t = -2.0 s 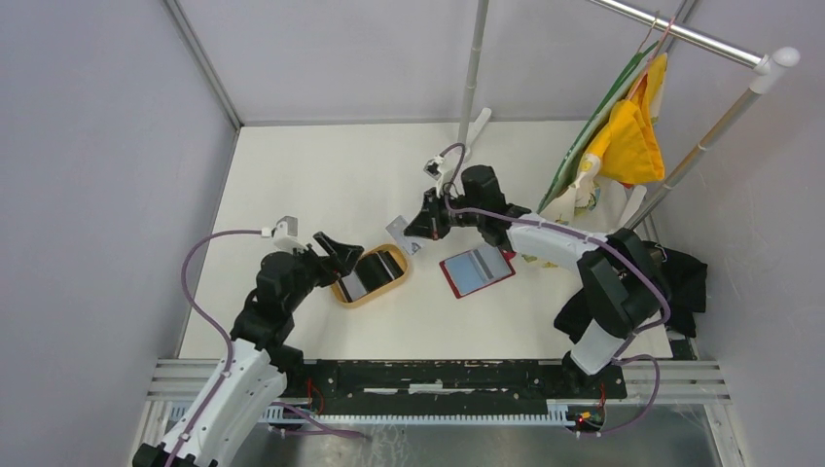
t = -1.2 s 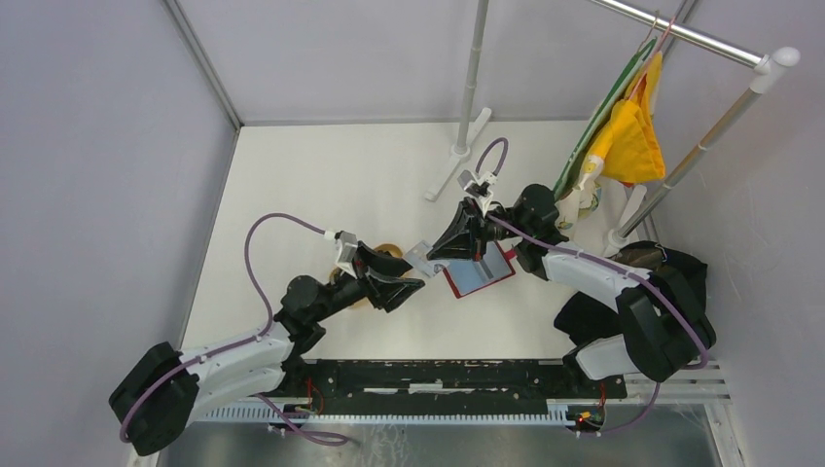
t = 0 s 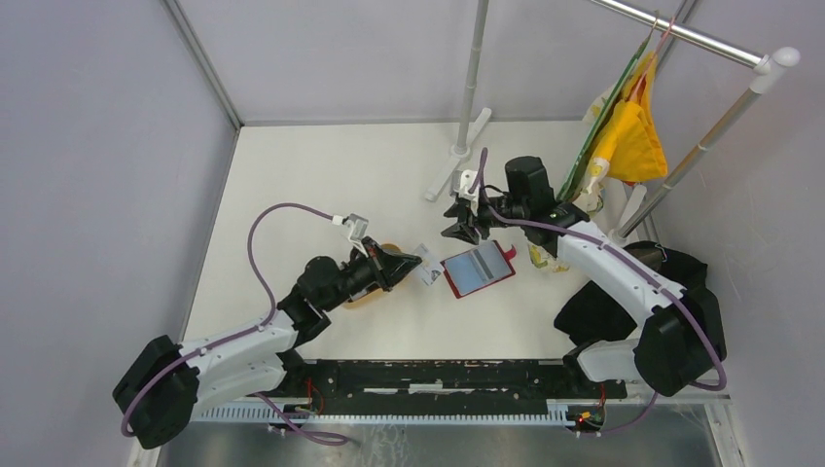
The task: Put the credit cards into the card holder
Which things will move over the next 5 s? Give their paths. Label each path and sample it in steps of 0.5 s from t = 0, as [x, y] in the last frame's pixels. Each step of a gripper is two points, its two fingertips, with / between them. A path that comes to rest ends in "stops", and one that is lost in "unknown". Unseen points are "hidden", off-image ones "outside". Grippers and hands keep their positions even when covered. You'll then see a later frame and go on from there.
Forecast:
silver credit card: [427, 264] [448, 266] [464, 267] [470, 268] [472, 268] [472, 268] [472, 268] [473, 268] [478, 267] stops
robot's left gripper: [420, 257]/[420, 257] [441, 258]/[441, 258] [459, 259]/[459, 259] [465, 255]/[465, 255] [466, 261]/[466, 261] [465, 261]/[465, 261] [466, 261]/[466, 261] [465, 263]/[465, 263] [470, 261]/[470, 261] stops
robot's right gripper: [443, 232]/[445, 215] [476, 239]/[478, 226] [497, 258]/[500, 248] [501, 261]/[504, 251] stops

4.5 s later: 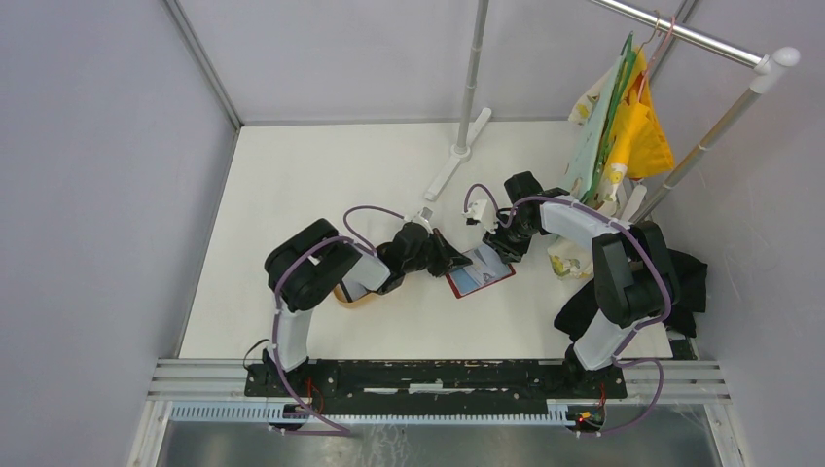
robot's right gripper: [503, 261]/[506, 252] [503, 261]/[506, 252] [503, 261]/[506, 252] [503, 261]/[507, 252] [503, 261]/[506, 250] [484, 259]/[485, 250] [464, 282]/[463, 280] [460, 275]/[460, 272] [464, 274]/[463, 271] [468, 274]/[467, 271] [473, 270]/[472, 267]

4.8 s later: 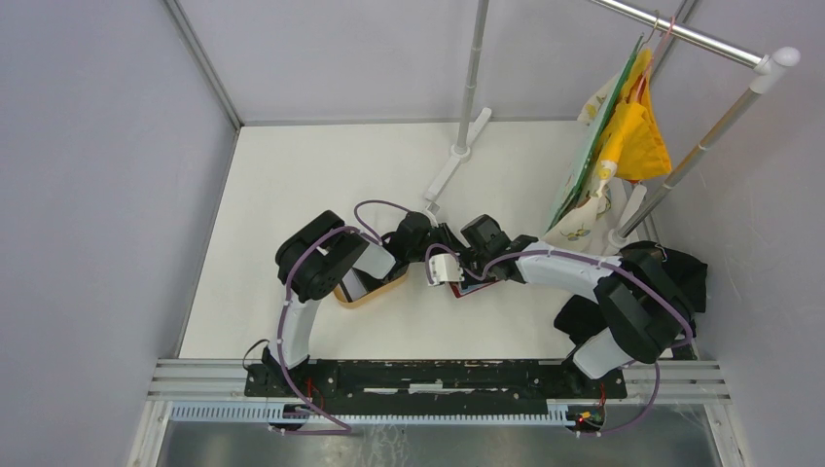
robot's left gripper: [474, 261]/[477, 258] [474, 261]/[478, 258] [474, 260]/[478, 256] [471, 260]/[477, 256] [465, 258]/[476, 253] [451, 251]/[466, 248] [425, 237]/[447, 238] [381, 238]/[412, 240] [360, 257]/[393, 258] [349, 264]/[382, 264] [346, 265]/[380, 265]
robot's right gripper: [471, 272]/[471, 269] [476, 267]/[476, 263] [481, 264]/[481, 260] [484, 262]/[483, 258] [482, 260]/[481, 256] [478, 260]/[478, 256] [479, 261]/[478, 256] [477, 260]/[476, 254] [472, 257]/[472, 251] [467, 256]/[466, 248] [461, 259]/[459, 245]

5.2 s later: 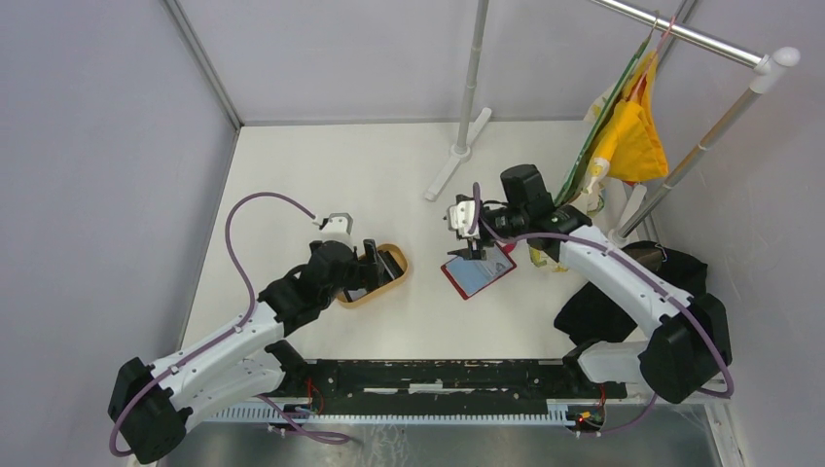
robot's left gripper: [347, 265]/[380, 264] [330, 263]/[360, 256] [317, 273]/[344, 263] [318, 273]/[341, 265] [319, 273]/[341, 265] [319, 272]/[341, 263] [317, 273]/[339, 264] [317, 273]/[339, 264] [318, 273]/[340, 264] [318, 273]/[340, 264] [327, 275]/[358, 265]
robot's right gripper: [447, 252]/[443, 220] [403, 259]/[405, 239] [377, 266]/[390, 253] [371, 265]/[392, 251] [364, 270]/[390, 256] [357, 274]/[382, 262] [355, 280]/[375, 272] [366, 273]/[379, 270] [378, 269]/[385, 268] [390, 265]/[390, 265] [398, 251]/[398, 251]

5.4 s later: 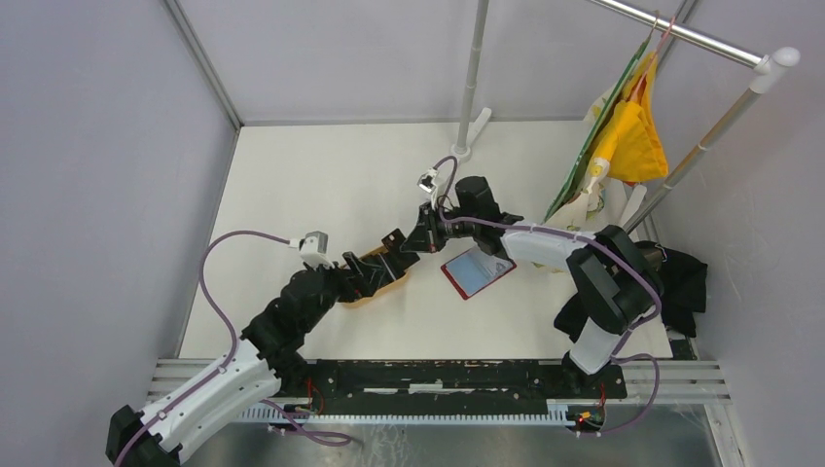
black credit card: [401, 249] [421, 255] [427, 263] [428, 264] [428, 264] [427, 266] [427, 274] [428, 284] [428, 284] [430, 277] [439, 265]
robot's left gripper: [356, 270]/[382, 267] [379, 258]/[398, 269] [404, 264]/[414, 280] [411, 263]/[417, 280] [419, 263]/[424, 274] [424, 271]/[424, 271] [420, 281]/[420, 281] [424, 290]/[424, 290] [423, 290]/[423, 290] [418, 277]/[421, 281] [391, 257]/[416, 271]
robot's right gripper: [401, 247]/[401, 247] [422, 254]/[422, 254] [428, 262]/[428, 262] [429, 264]/[429, 264] [428, 265]/[428, 265] [429, 269]/[427, 262] [435, 285]/[428, 250] [433, 281]/[428, 257] [431, 273]/[430, 268] [432, 267]/[432, 267] [445, 251]/[445, 251]

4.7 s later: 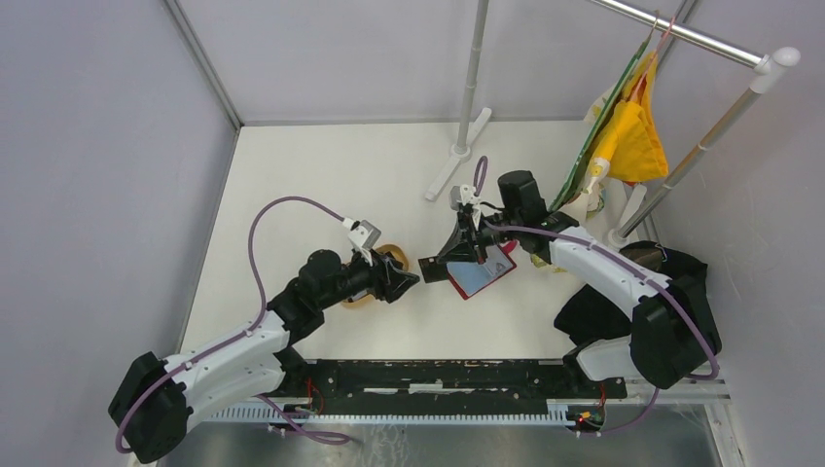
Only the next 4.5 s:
black credit card: [433, 268] [444, 262] [455, 253] [464, 248] [468, 246] [473, 242] [478, 240] [483, 248] stops
robot's left gripper: [403, 264]/[418, 276] [390, 258]/[415, 270] [400, 265]/[422, 275] [415, 272]/[435, 282] [442, 276]/[461, 289] [451, 278]/[473, 293] [452, 282]/[474, 298] [458, 284]/[480, 302] [462, 278]/[479, 298] [467, 283]/[474, 291]
robot's right gripper: [437, 258]/[437, 258] [448, 251]/[448, 251] [458, 242]/[458, 242] [468, 235]/[468, 235] [471, 234]/[471, 234] [476, 231]/[476, 231] [480, 229]/[480, 229] [484, 239]/[484, 239] stops

